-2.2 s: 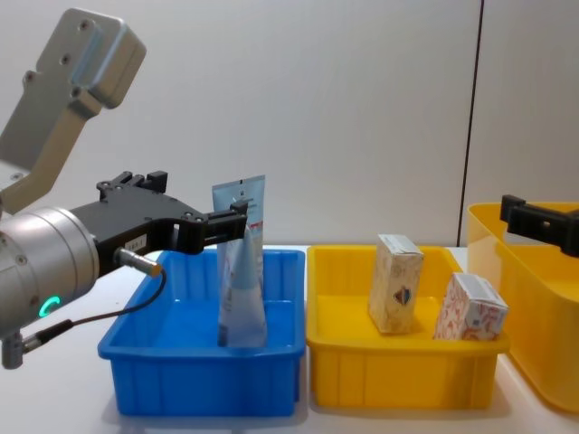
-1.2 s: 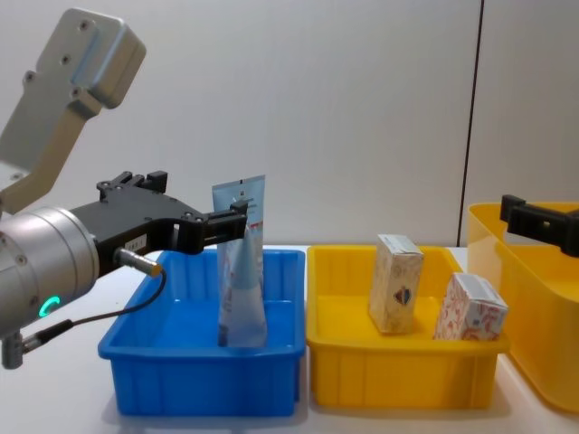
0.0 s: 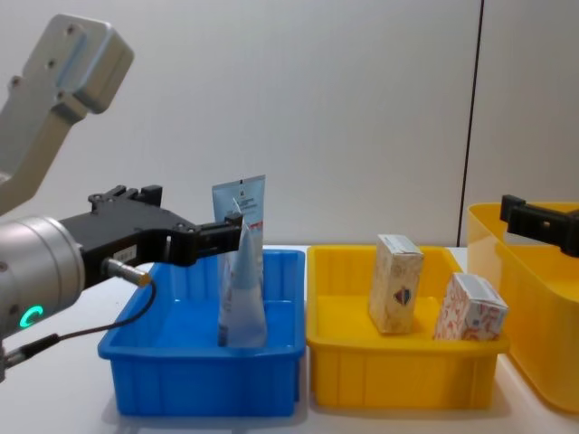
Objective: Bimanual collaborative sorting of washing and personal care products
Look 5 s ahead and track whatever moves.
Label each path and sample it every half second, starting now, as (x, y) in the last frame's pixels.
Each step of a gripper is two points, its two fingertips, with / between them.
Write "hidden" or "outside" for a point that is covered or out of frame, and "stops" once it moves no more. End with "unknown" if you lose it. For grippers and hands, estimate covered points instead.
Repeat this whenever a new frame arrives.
light blue and white tube: (242, 288) (242, 288) (242, 288) (242, 288) (244, 288) (248, 286) (249, 285) (243, 256) (235, 220) (226, 184) (278, 184)
left gripper: (238, 231)/(155, 199) (243, 276)/(160, 247) (273, 306)/(194, 281) (286, 305)/(210, 284) (291, 292)/(218, 275) (291, 290)/(225, 275) (288, 288)/(235, 277) (279, 254)/(232, 245) (269, 211)/(227, 205) (259, 169)/(223, 165) (310, 163)/(277, 160)

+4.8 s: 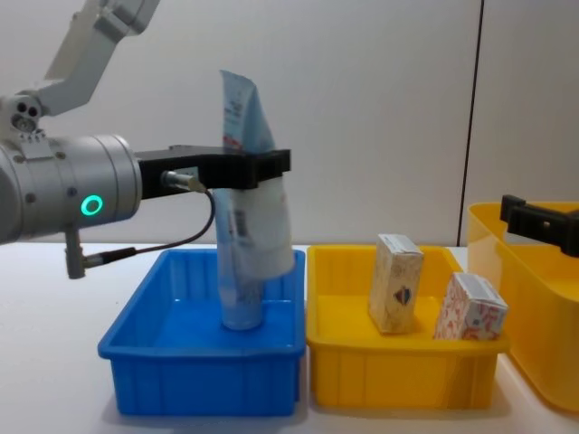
light blue and white tube: (256, 181) (312, 189) (365, 212) (374, 215) (382, 218) (388, 221) (388, 221) (388, 221) (383, 217) (377, 212) (398, 207)
left gripper: (288, 162)/(253, 158) (343, 165)/(312, 163) (394, 179)/(369, 175) (403, 182)/(378, 177) (412, 185)/(388, 180) (419, 187)/(395, 182) (419, 187)/(396, 182) (420, 187)/(396, 182) (422, 187)/(394, 182) (423, 186)/(393, 182) (436, 190)/(381, 184)
right gripper: (506, 210)/(577, 199) (506, 210)/(577, 199) (494, 210)/(574, 198) (475, 239)/(546, 219) (456, 269)/(519, 239) (431, 292)/(489, 256) (385, 291)/(448, 255) (338, 289)/(406, 255) (335, 283)/(394, 255) (331, 278)/(381, 256) (354, 271)/(403, 250)

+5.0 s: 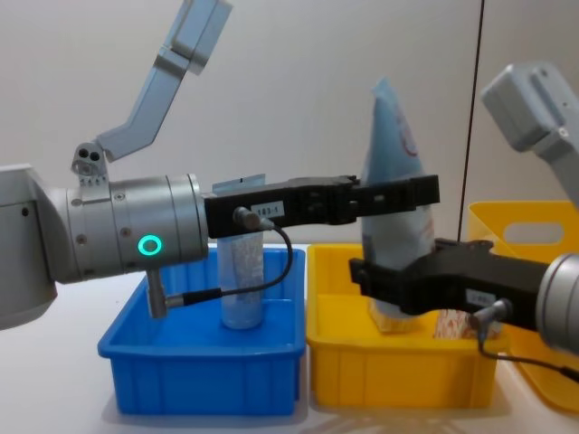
light blue and white tube: (398, 207) (469, 174) hidden hidden hidden hidden hidden hidden hidden hidden hidden
left gripper: (436, 190)/(381, 184) (436, 190)/(380, 184) (436, 190)/(380, 184) (436, 190)/(380, 184) (436, 190)/(380, 184) (436, 190)/(380, 184) (436, 190)/(380, 184) (436, 190)/(380, 184) (425, 199)/(367, 190) (411, 211)/(350, 199) (397, 222)/(334, 207)
right gripper: (354, 271)/(403, 250) (423, 235)/(474, 217) outside outside outside outside outside outside outside outside outside

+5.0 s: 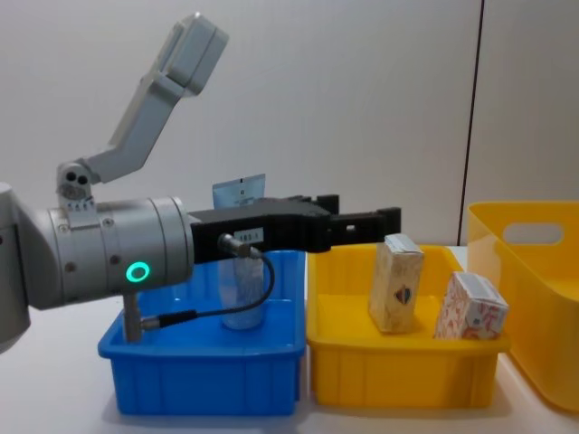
left gripper: (397, 222)/(334, 207) (357, 232)/(289, 212) (314, 233)/(242, 208) (269, 227)/(191, 197) (243, 219)/(160, 185) stops
right gripper: outside (548, 133)/(577, 130) (511, 197)/(577, 189) (506, 210)/(577, 199) (498, 217)/(577, 207) (475, 247)/(560, 240) (464, 282)/(549, 274) (451, 297)/(534, 286) (437, 309)/(519, 297) (436, 319)/(518, 306) (433, 325)/(516, 312)

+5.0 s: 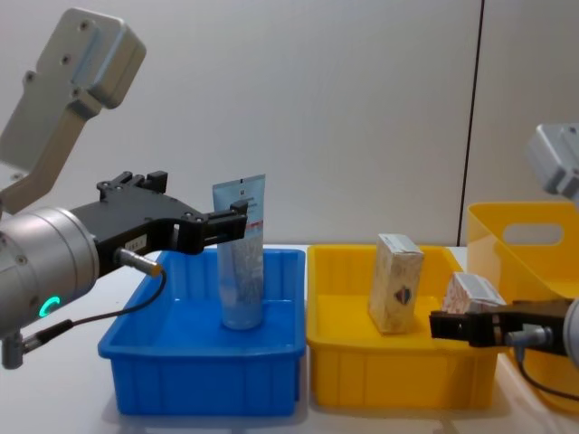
red and white patterned soap box: (468, 320) (468, 320) (463, 320) (456, 319) (448, 292) (437, 201) (477, 77) (564, 70) hidden hidden hidden
right gripper: (433, 325)/(516, 312) (431, 322)/(511, 310) (434, 318)/(497, 308) (442, 315)/(480, 307) (440, 282)/(473, 276) (436, 181)/(469, 176) (482, 48)/(515, 44) (570, 40)/(577, 38) outside outside outside

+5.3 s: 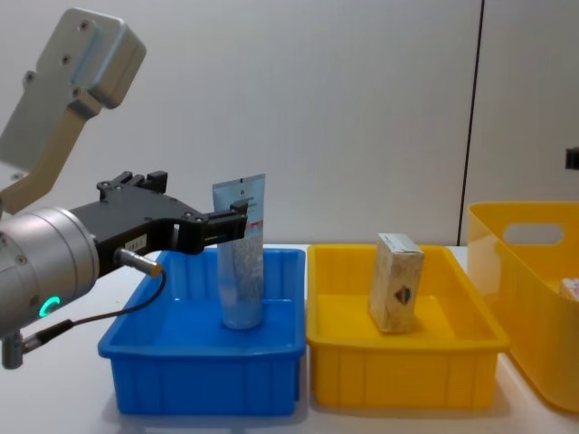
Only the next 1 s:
right gripper: (569, 159)/(577, 159) (566, 141)/(577, 141) (564, 130)/(577, 130)

